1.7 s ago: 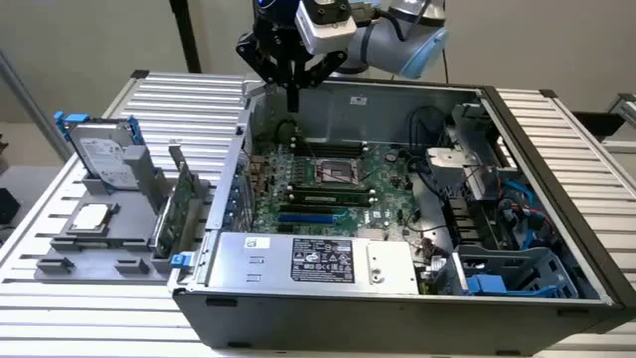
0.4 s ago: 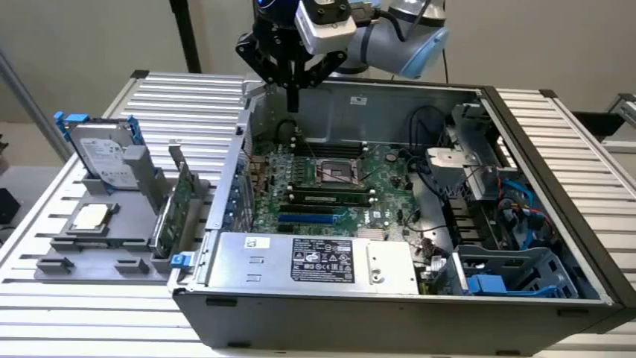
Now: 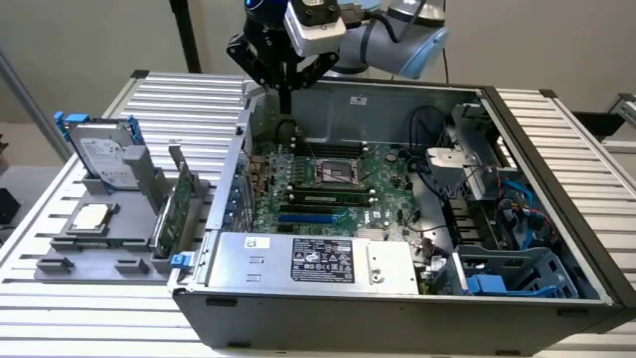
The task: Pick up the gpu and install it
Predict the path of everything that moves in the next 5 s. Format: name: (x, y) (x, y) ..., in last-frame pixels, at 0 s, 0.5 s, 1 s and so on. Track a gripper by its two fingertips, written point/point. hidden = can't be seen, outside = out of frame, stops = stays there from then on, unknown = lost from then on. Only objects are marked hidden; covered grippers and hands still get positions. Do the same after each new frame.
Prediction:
gripper: (286, 110)/(286, 110) (270, 113)/(270, 113) (252, 115)/(252, 115) (234, 117)/(234, 117) (215, 120)/(215, 120) (198, 123)/(198, 123) (188, 127)/(188, 127) (175, 131)/(175, 131) (159, 135)/(159, 135) (144, 139)/(144, 139) (139, 141)/(139, 141)

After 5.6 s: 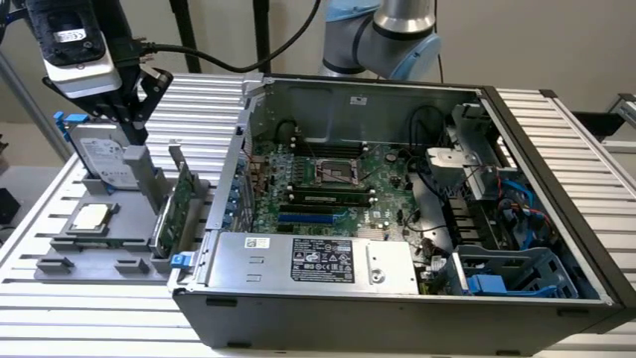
gripper: (139, 141)/(139, 141) (139, 141)/(139, 141) (170, 135)/(100, 130) (170, 135)/(100, 130) (171, 138)/(102, 134) (172, 144)/(104, 139) (173, 149)/(106, 145) (174, 155)/(108, 150) (175, 160)/(110, 156) (176, 165)/(113, 161) (178, 170)/(115, 166)

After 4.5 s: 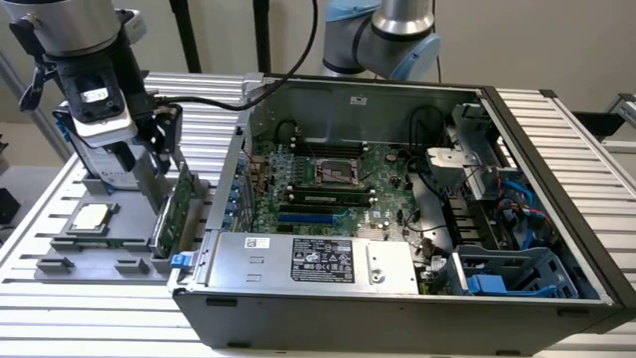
gripper: (176, 165)/(113, 161) (178, 170)/(115, 166) (179, 175)/(117, 171) (181, 179)/(120, 176) (183, 184)/(123, 181) (184, 188)/(125, 185) (183, 192)/(125, 190) (185, 194)/(128, 193) (188, 197)/(132, 196) (190, 199)/(135, 198) (192, 202)/(137, 201)

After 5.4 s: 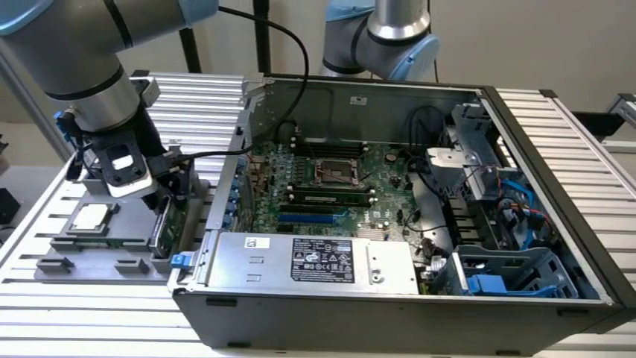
gripper: (192, 202)/(138, 202) (194, 202)/(140, 202) (195, 203)/(141, 202) (194, 202)/(140, 202) (193, 202)/(139, 201) (169, 207)/(169, 207) (169, 207)/(169, 207) (169, 207)/(169, 207) (168, 207)/(168, 207) (165, 206)/(165, 206) (163, 205)/(163, 205)

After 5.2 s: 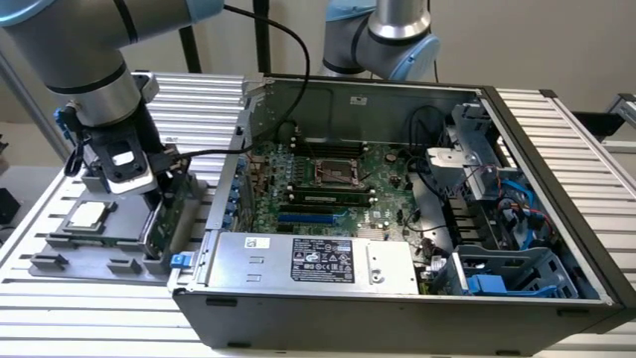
green graphics card: (167, 208) (164, 201) (161, 194) (159, 188) (156, 181) (155, 171) (153, 159) (156, 149) (161, 137) (174, 126) (191, 118)
gripper: (162, 204)/(162, 204) (161, 200)/(161, 200) (157, 191)/(157, 191) (154, 181)/(154, 181) (151, 170)/(151, 170) (150, 159)/(150, 159) (150, 146)/(150, 146) (151, 133)/(151, 133) (161, 120)/(161, 120) (174, 105)/(174, 105) (190, 91)/(190, 91)

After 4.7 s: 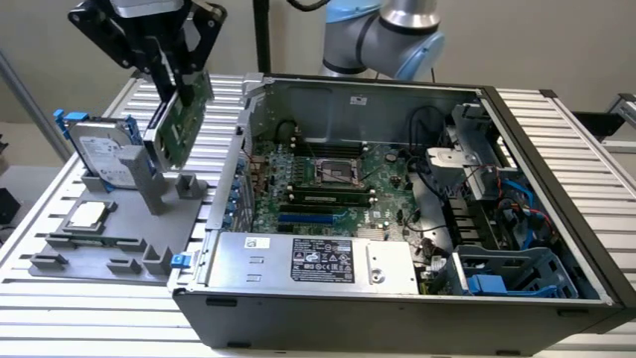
green graphics card: (180, 121) (198, 116) (217, 113) (237, 115) (256, 116) (278, 119) (301, 123) (323, 127) (331, 130) (339, 133) (347, 136)
gripper: (180, 99)/(180, 99) (198, 90)/(198, 90) (219, 90)/(219, 90) (241, 91)/(241, 91) (263, 96)/(263, 96) (284, 103)/(284, 103) (305, 110)/(305, 110) (324, 114)/(324, 114) (341, 118)/(341, 118) (346, 123)/(346, 123) (348, 124)/(348, 124)

